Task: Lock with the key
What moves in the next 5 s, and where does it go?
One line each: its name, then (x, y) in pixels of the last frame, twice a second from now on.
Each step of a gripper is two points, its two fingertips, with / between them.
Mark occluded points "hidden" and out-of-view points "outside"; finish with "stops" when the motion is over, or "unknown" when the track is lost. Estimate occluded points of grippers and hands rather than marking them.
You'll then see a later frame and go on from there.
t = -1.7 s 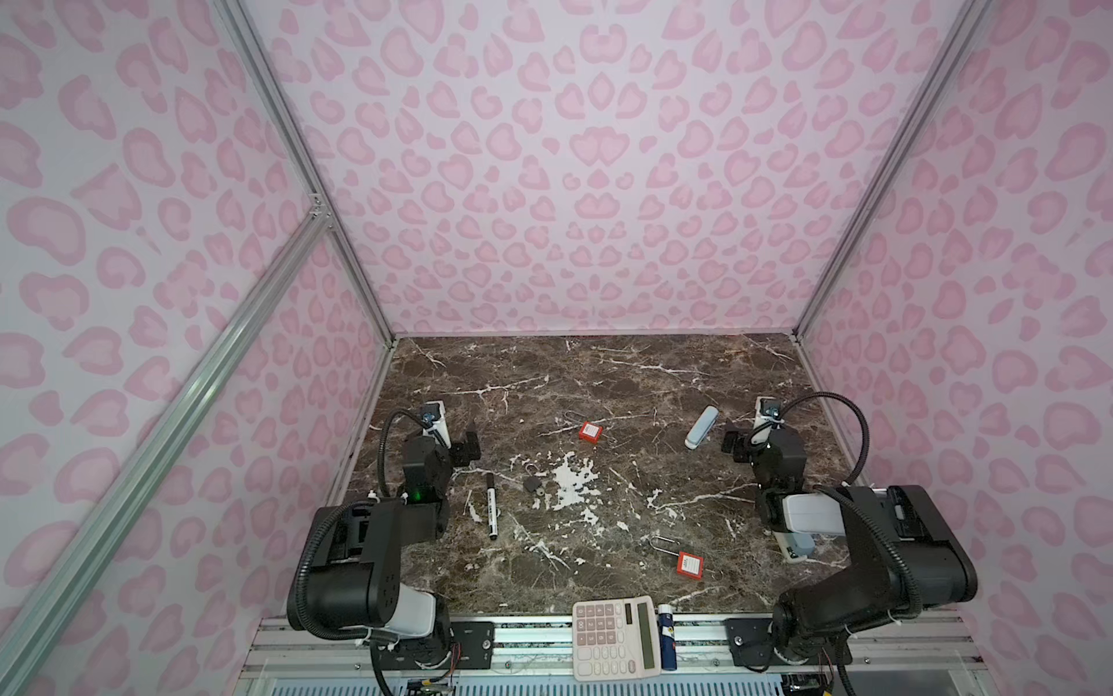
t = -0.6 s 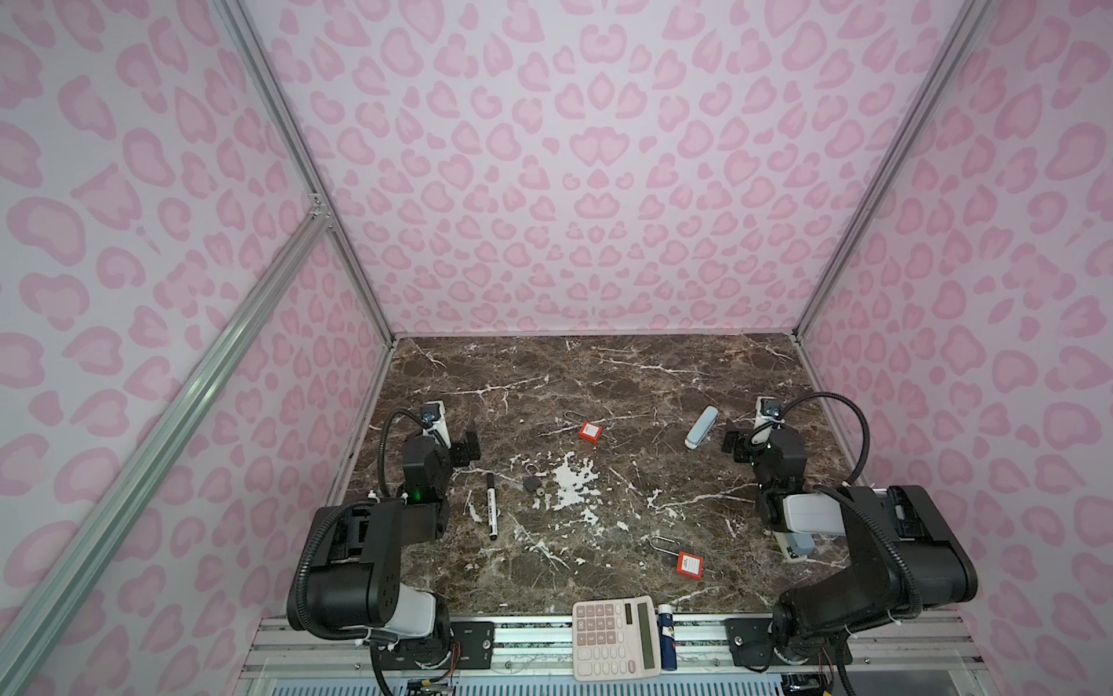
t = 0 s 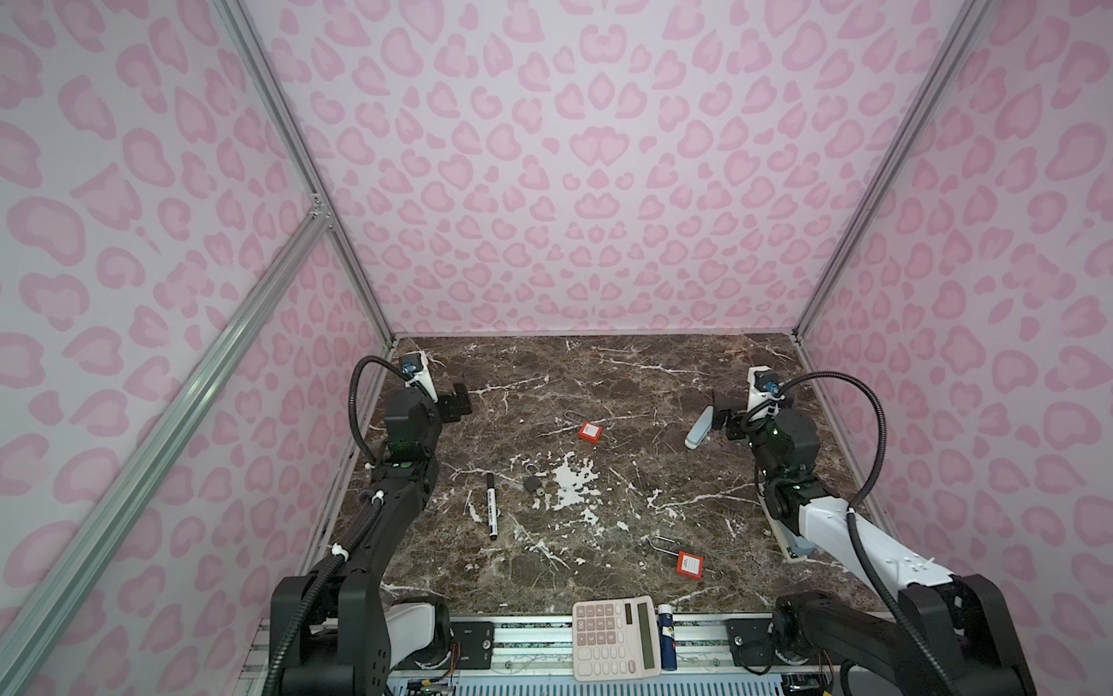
small black padlock: (530, 482) (530, 482) (530, 482) (530, 482) (530, 482) (530, 480) (530, 461) (525, 453) (520, 445) (518, 431) (517, 389)
small silver key: (546, 478) hidden hidden hidden hidden hidden hidden hidden hidden hidden (533, 403)
robot's left gripper: (416, 383)/(461, 377) (442, 436)/(482, 422) (449, 458)/(485, 439) (459, 467)/(492, 447) (462, 468)/(493, 447) (466, 467)/(494, 447) (493, 456)/(510, 442) (513, 448)/(524, 439) (519, 444)/(524, 440) (521, 441)/(524, 439) (511, 386)/(513, 385)
robot's right gripper: (713, 391)/(760, 386) (589, 455)/(625, 430) (533, 478)/(560, 455) (523, 492)/(546, 469) (525, 491)/(541, 475) (532, 489)/(540, 479) (529, 464)/(537, 454) (519, 457)/(528, 447) (517, 453)/(525, 442) (518, 452)/(532, 432) (575, 375)/(587, 371)

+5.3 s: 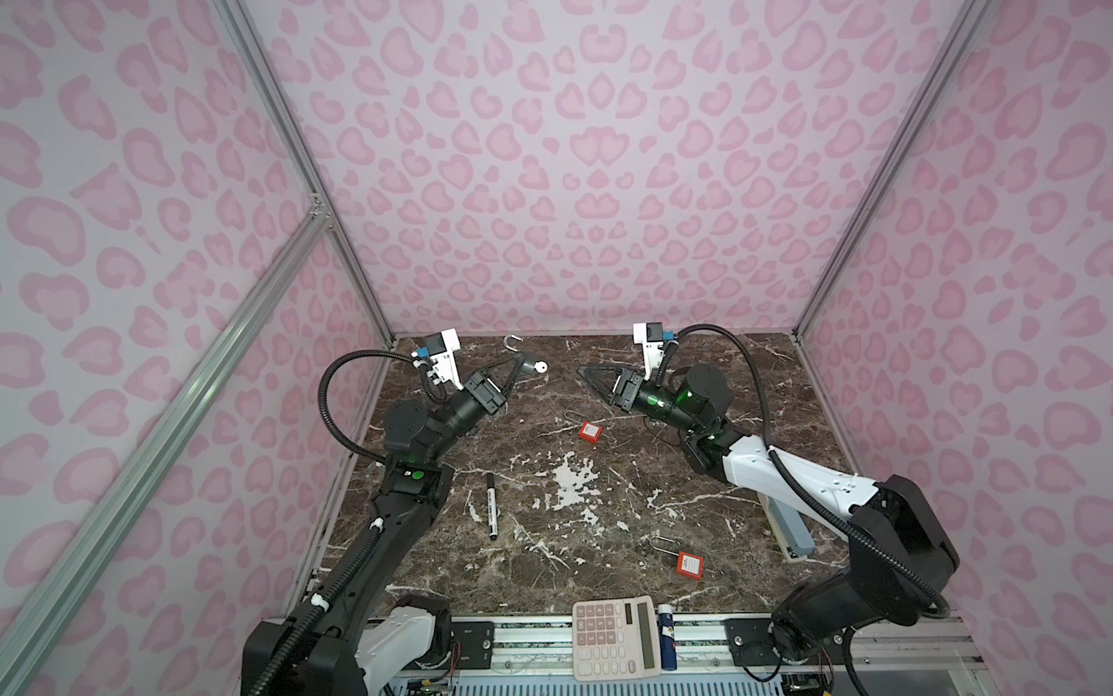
small black padlock: (520, 355) (541, 343) (548, 343) (549, 344) (551, 345) (565, 359) (568, 381) stops
small silver key: (539, 367) (558, 354) (563, 355) (565, 356) (567, 359) (579, 365) hidden hidden hidden hidden hidden
robot's left gripper: (522, 356)/(523, 355) (542, 343)/(543, 343) (548, 343)/(548, 343) (548, 344)/(549, 344) (547, 346)/(549, 345) (541, 349)/(548, 348) (550, 352)/(557, 350) (553, 355)/(560, 352) stops
robot's right gripper: (578, 369)/(584, 368) (565, 364)/(567, 361) (555, 357)/(555, 355) (557, 354)/(556, 352) (556, 354)/(556, 354) (575, 368)/(576, 367) (576, 396)/(577, 395) (571, 391)/(572, 389) (571, 391)/(572, 390) (576, 386)/(578, 384) (579, 380)/(580, 379)

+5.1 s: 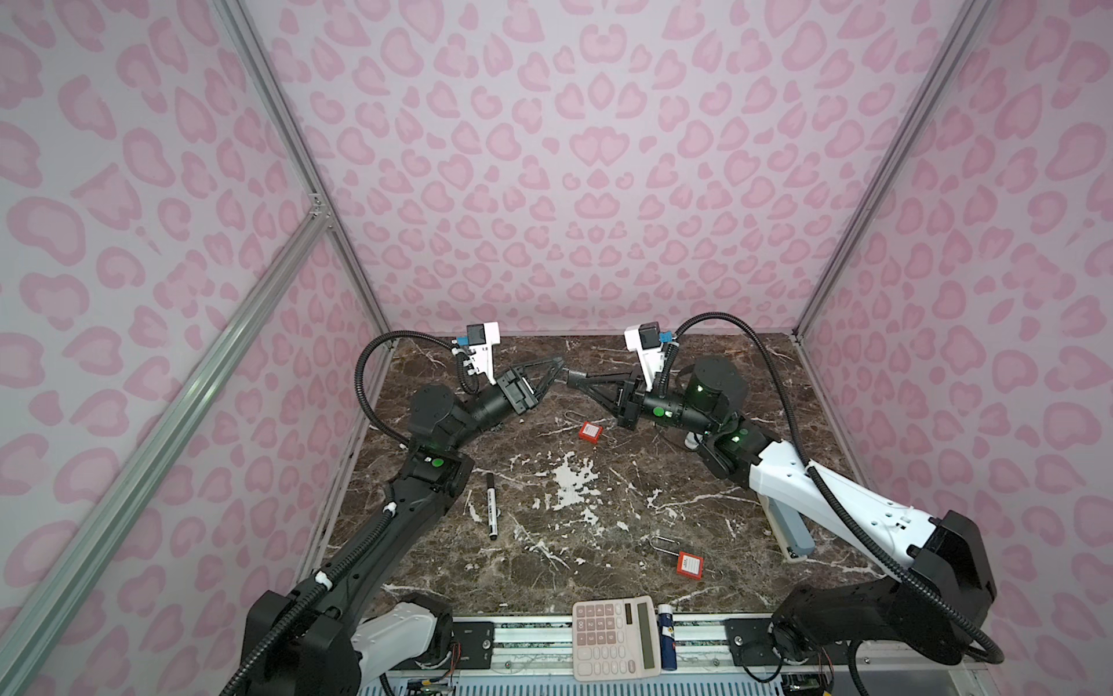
small silver key: hidden hidden hidden hidden (586, 369) (584, 375) (582, 383) (579, 393) (577, 393) (579, 395) (581, 402)

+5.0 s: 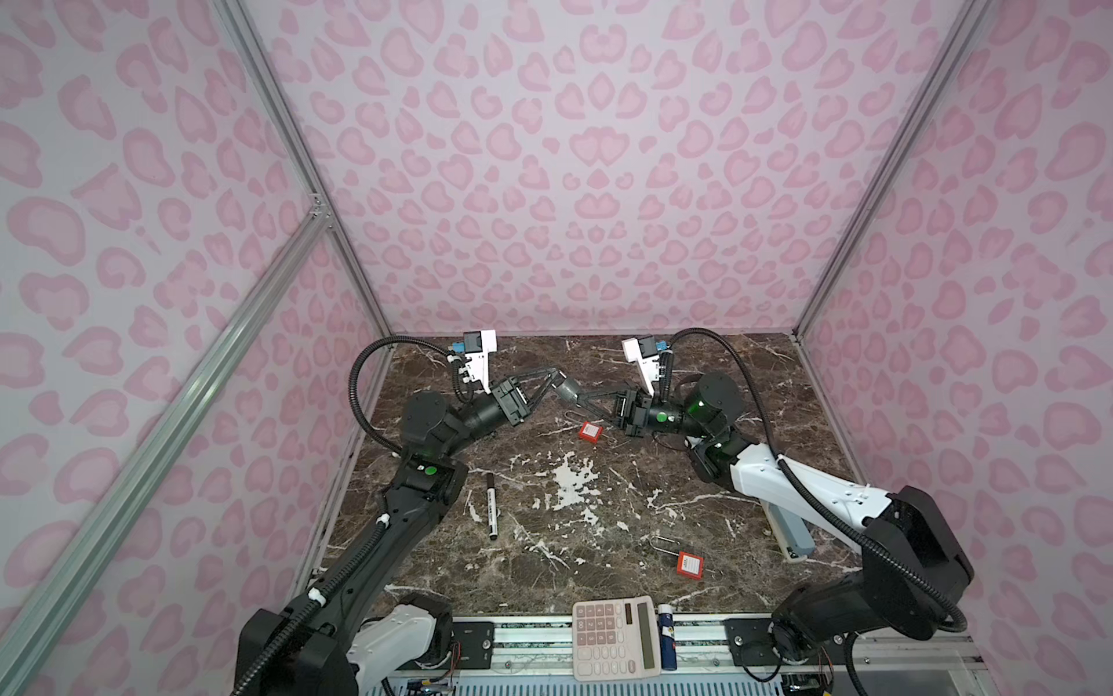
small black padlock: (565, 388) (553, 388) (545, 424) (564, 479) (569, 489) stops
small silver key: (581, 402) (576, 404) (589, 429) (607, 466) (599, 484) (592, 489) stops
robot's left gripper: (555, 369)/(556, 369) (538, 361)/(539, 361) (540, 416)/(541, 416) (568, 476)/(569, 476) (574, 478)/(575, 478) (568, 478)/(578, 476) (561, 467)/(577, 465) (552, 448)/(571, 446) stops
robot's right gripper: (579, 398)/(579, 398) (584, 408)/(584, 408) (595, 432)/(595, 432) (607, 464)/(607, 464) (599, 486)/(599, 486) (592, 490)/(593, 491) (589, 492)/(590, 493) (586, 489)/(587, 490) (587, 492)/(587, 492) (581, 482)/(589, 494) (577, 481)/(586, 494)

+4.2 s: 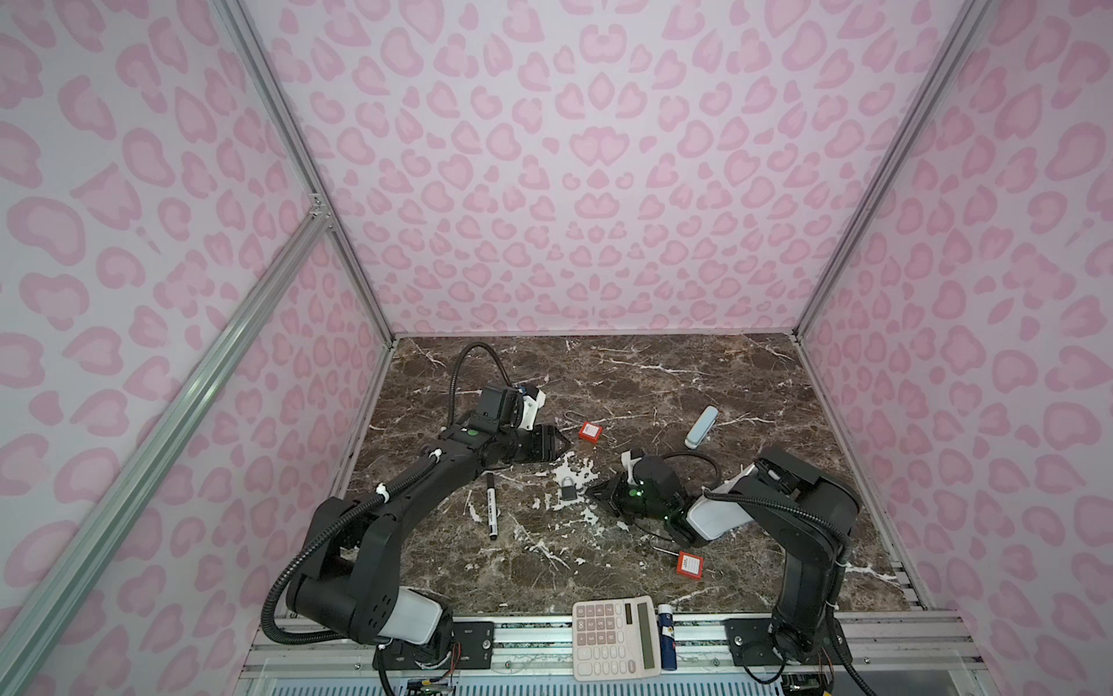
robot's right gripper: (587, 492)/(587, 492) (580, 481)/(589, 494) (577, 482)/(587, 495) (578, 480)/(591, 497) (577, 479)/(590, 495) (576, 479)/(590, 495) (576, 479)/(590, 495) (579, 479)/(594, 496) (584, 452)/(603, 461) (596, 445)/(619, 431) (586, 429)/(604, 413)

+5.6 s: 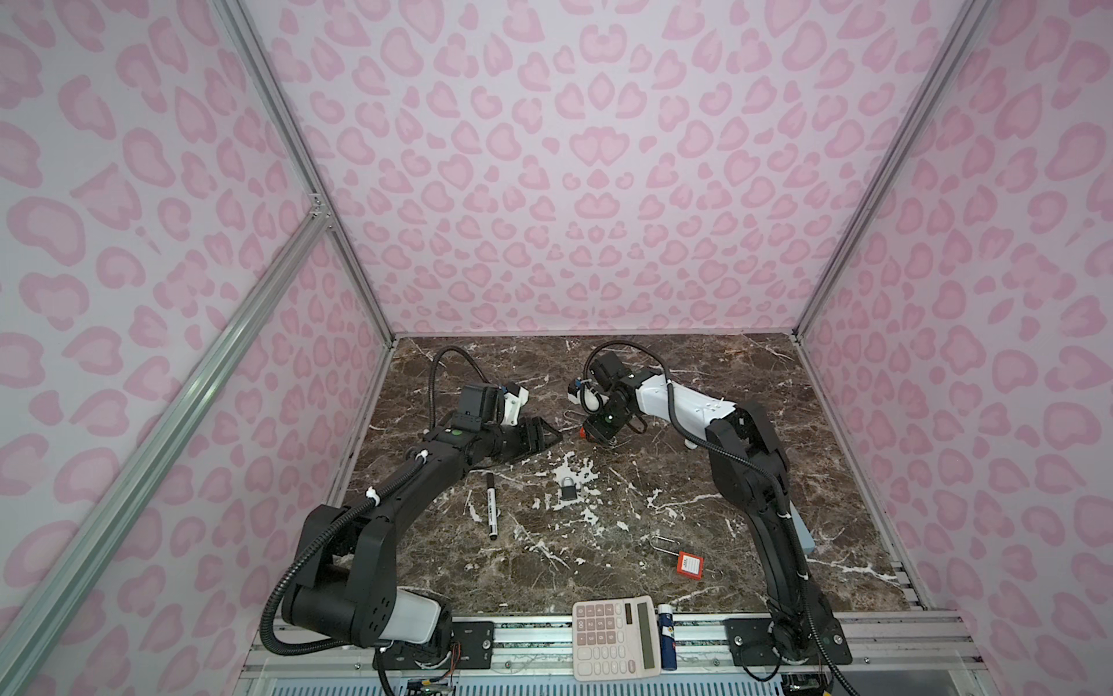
red padlock: (588, 432) (590, 432) (583, 426) (572, 428) (572, 427) (576, 391) (576, 358) (572, 342) stops
robot's left gripper: (543, 446)/(562, 438) (543, 447)/(562, 437) (554, 438)/(571, 428) (566, 431)/(580, 421) (571, 425)/(576, 421) (575, 389)/(578, 387) (575, 334)/(576, 333) stops
robot's right gripper: (588, 439)/(601, 426) (592, 439)/(600, 429) (587, 437)/(596, 427) (574, 440)/(583, 430) (571, 441)/(581, 431) (612, 393)/(629, 388) (610, 360)/(614, 358) (589, 340)/(585, 340) (579, 341)/(576, 340) stops

